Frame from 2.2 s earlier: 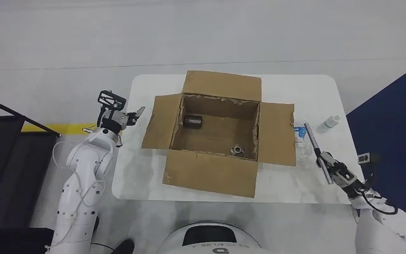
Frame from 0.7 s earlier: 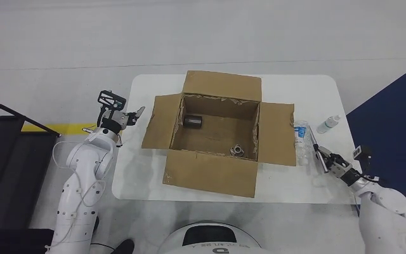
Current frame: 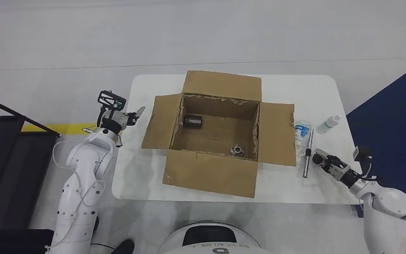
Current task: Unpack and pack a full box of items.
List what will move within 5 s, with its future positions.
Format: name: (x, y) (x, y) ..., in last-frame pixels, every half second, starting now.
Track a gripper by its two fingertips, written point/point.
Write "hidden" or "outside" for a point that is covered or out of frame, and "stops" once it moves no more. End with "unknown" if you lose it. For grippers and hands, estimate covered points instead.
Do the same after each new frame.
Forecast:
right gripper: (316, 149)/(313, 158) (322, 146)/(317, 159) (330, 146)/(319, 159) (333, 144)/(319, 156) (315, 132)/(308, 140) (254, 128)/(255, 133) (223, 126)/(227, 130) (220, 131)/(226, 135) (229, 142)/(238, 146) (232, 145)/(241, 148) (231, 141)/(239, 143)

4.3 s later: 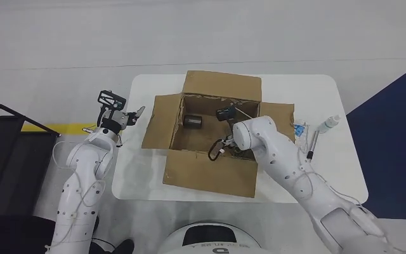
round metal flange: (237, 150) hidden hidden (228, 123) (274, 121) (320, 152) (324, 161) (318, 163) stops
right gripper: (233, 147)/(242, 150) (231, 143)/(240, 145) (230, 138)/(238, 140) (226, 126)/(232, 128) (272, 119)/(278, 121) (322, 149)/(320, 154) (326, 158)/(321, 164) (318, 160)/(313, 166) (322, 149)/(323, 158) (330, 152)/(328, 158) (313, 156)/(310, 154)

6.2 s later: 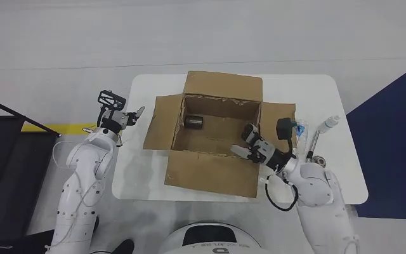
open cardboard box: (218, 132) (214, 131) (210, 130) (208, 130) (208, 130) (208, 130) (209, 129) (208, 129) (205, 128) (199, 131) (198, 131)
dark metal cylinder: (194, 122) (191, 123) (188, 123) (186, 126) (186, 130) (185, 129) (186, 127) (185, 126) (182, 123) (183, 121) (186, 128)
right gripper: (232, 147)/(246, 128) (218, 135)/(236, 123) (205, 123)/(226, 119) (196, 117)/(218, 118) (183, 124)/(205, 120) (170, 130)/(187, 119) (178, 128)/(190, 120) (179, 129)/(189, 120) (177, 127)/(187, 118) (178, 121)/(188, 116) (191, 128)/(196, 118)

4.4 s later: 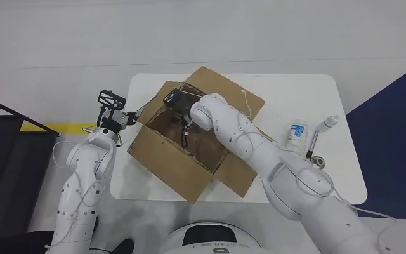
dark metal cylinder: (183, 119) (186, 126) (188, 133) (188, 130) (186, 126) (183, 122) (187, 113) (196, 104) (219, 91) (298, 123) (282, 131)
right gripper: (176, 120)/(187, 115) (189, 127)/(194, 118) (202, 133)/(202, 121) (189, 133)/(194, 125) (184, 129)/(191, 123) (182, 124)/(188, 119) (187, 117)/(192, 112) (197, 108)/(201, 103) (220, 98)/(225, 93) (297, 128)/(303, 123) (281, 134)/(287, 130)

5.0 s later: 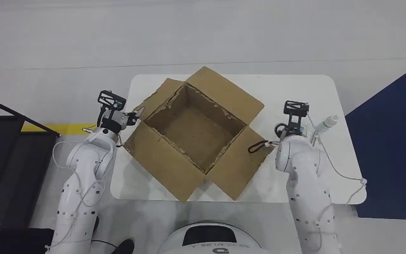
open cardboard box: (197, 131) (197, 131) (197, 131) (197, 131) (197, 131) (193, 130) (182, 128) (184, 128) stops
dark metal cylinder: (282, 131) hidden hidden hidden (273, 139) (274, 138) (274, 138) (274, 138) hidden (274, 138) (274, 138)
left gripper: (145, 107)/(141, 112) (145, 107)/(141, 112) (145, 107)/(141, 112) (145, 107)/(141, 112) (145, 107)/(141, 112) (139, 106)/(136, 112) (133, 111)/(131, 116) (140, 120)/(138, 125) (135, 117)/(132, 123) stops
right gripper: (281, 134)/(287, 130) (275, 138)/(282, 135) (271, 143)/(279, 138) (267, 148)/(277, 140) (260, 149)/(271, 140) (245, 135)/(258, 130) (231, 125)/(246, 122) (218, 111)/(233, 109) (242, 95)/(260, 95) (260, 108)/(279, 117) (267, 121)/(285, 128)

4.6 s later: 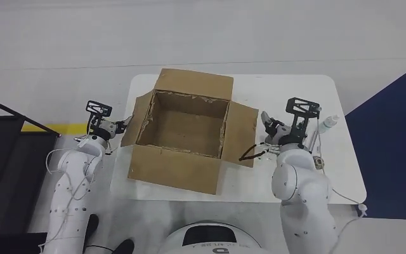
dark metal cylinder: (274, 138) (274, 138) (274, 138) (274, 138) (275, 138) (270, 130) (238, 126) (199, 125) hidden hidden (206, 131)
right gripper: (263, 112)/(282, 123) (269, 123)/(286, 129) (274, 135)/(289, 136) (274, 138)/(285, 137) (274, 138)/(282, 137) (272, 131)/(277, 129) (240, 128)/(245, 123) (199, 128)/(205, 125) (199, 132)/(206, 130) (199, 131)/(209, 128) (211, 113)/(225, 112)

